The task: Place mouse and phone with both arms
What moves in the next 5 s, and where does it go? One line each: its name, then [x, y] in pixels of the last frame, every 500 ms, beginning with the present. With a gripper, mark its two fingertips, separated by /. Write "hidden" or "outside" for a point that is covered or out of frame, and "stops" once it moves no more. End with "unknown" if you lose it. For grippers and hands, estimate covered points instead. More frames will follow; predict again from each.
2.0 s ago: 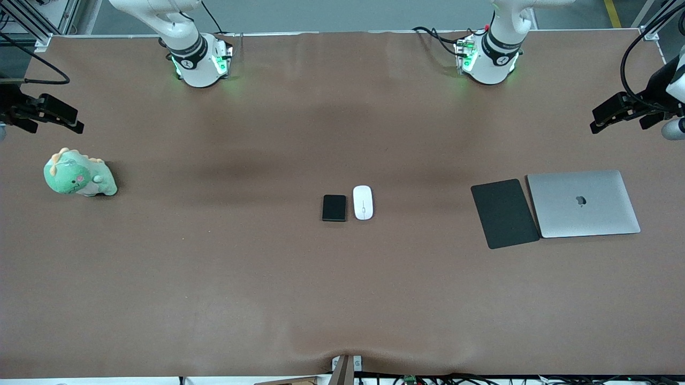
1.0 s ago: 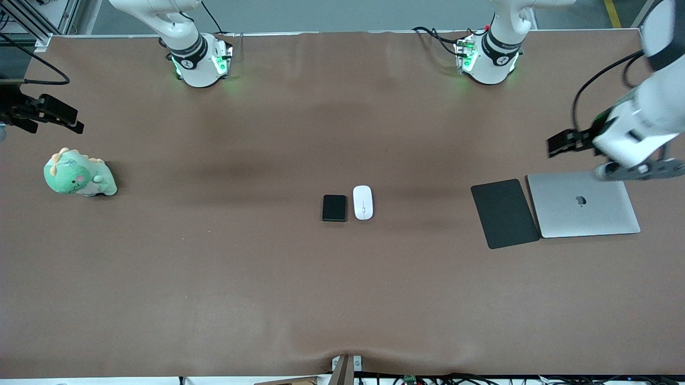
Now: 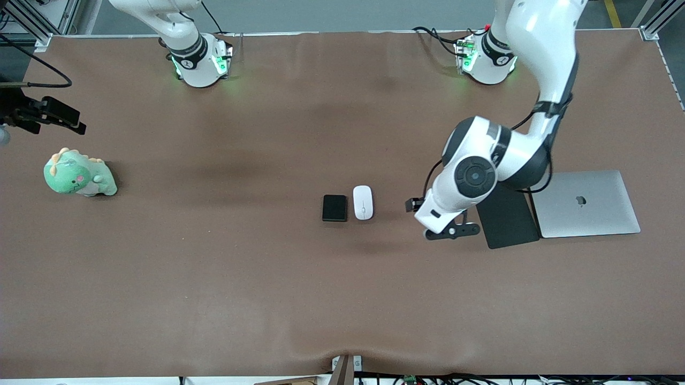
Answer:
white computer mouse: [363, 202] [363, 202] hidden hidden hidden hidden hidden [445, 212] [474, 212] [503, 213] [516, 213]
robot's left gripper: [414, 209]/[445, 205] [374, 217]/[402, 211] [356, 214]/[384, 211] [351, 209]/[375, 207] [350, 206]/[373, 205] [354, 206]/[371, 205] [386, 215]/[405, 212] [444, 222]/[464, 218] [499, 223]/[519, 219] [524, 219]/[542, 216] [509, 218]/[527, 217]
robot's right gripper: [42, 130]/[83, 131] [65, 140]/[103, 140] [106, 162]/[139, 164] [125, 169]/[158, 171] [137, 173]/[170, 174] [167, 183]/[200, 181] [239, 199]/[271, 197] [298, 211]/[328, 213] [312, 218]/[341, 219] [318, 217]/[346, 217] [318, 216]/[346, 217]

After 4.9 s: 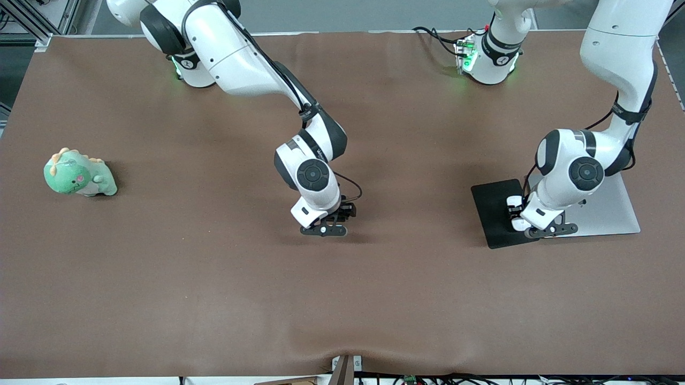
small black phone: [334, 207] [334, 207] [334, 207] [330, 210] [300, 222] [239, 220] [178, 217] [135, 216] [133, 210] stops
robot's left gripper: [512, 218]/[530, 216] [506, 217]/[524, 216] [503, 218]/[521, 217] [501, 218]/[519, 217] [498, 218]/[522, 217] [508, 223]/[538, 220] [537, 220]/[571, 215] [581, 195]/[621, 186] [607, 161]/[653, 153] [597, 136]/[643, 129] [598, 135]/[642, 128]
robot's right gripper: [318, 216]/[346, 217] [319, 216]/[347, 217] [320, 215]/[347, 217] [324, 218]/[347, 220] [286, 228]/[310, 234] [201, 229]/[226, 231] [138, 223]/[162, 223] [120, 225]/[143, 224] [118, 219]/[140, 219] [122, 212]/[143, 212] [120, 213]/[146, 212]

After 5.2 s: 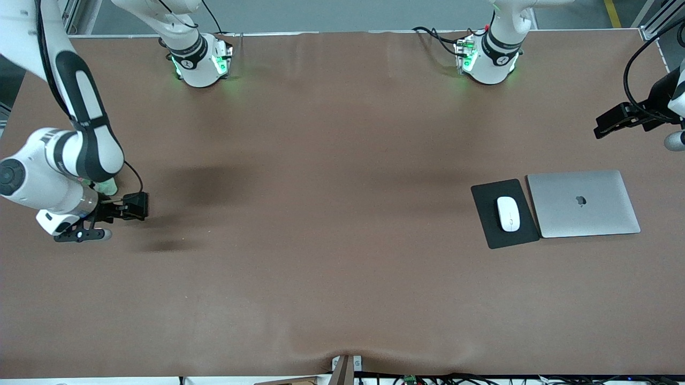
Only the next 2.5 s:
robot's right gripper: [113, 220]/[141, 217] [95, 195]/[130, 194] [44, 151]/[84, 149] [31, 130]/[73, 129] stops

